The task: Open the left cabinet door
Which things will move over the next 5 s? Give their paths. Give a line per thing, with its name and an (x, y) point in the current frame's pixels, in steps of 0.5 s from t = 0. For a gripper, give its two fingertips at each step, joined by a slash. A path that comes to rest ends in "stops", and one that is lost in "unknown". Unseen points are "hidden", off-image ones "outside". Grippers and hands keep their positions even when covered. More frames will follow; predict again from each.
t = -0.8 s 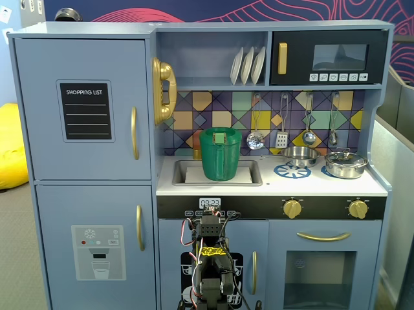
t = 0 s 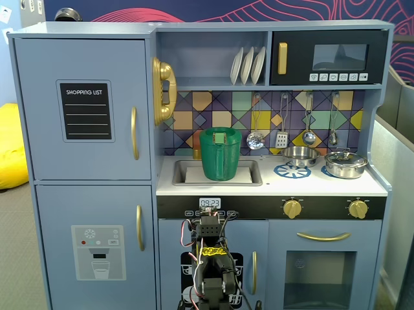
blue cabinet door with shopping list: (86, 111) (86, 111) (86, 111) (86, 111) (83, 113) (80, 116) (80, 116) (78, 117) (66, 121) (61, 123) (61, 123)
gripper: (217, 275)/(217, 275) (194, 222)/(193, 222) (159, 163)/(153, 166) (142, 135)/(129, 138) (122, 132)/(109, 137) (119, 141)/(108, 148) (160, 153)/(151, 157) (147, 157)/(138, 161) (109, 167)/(102, 174) (171, 193)/(165, 196) (216, 255)/(211, 254)

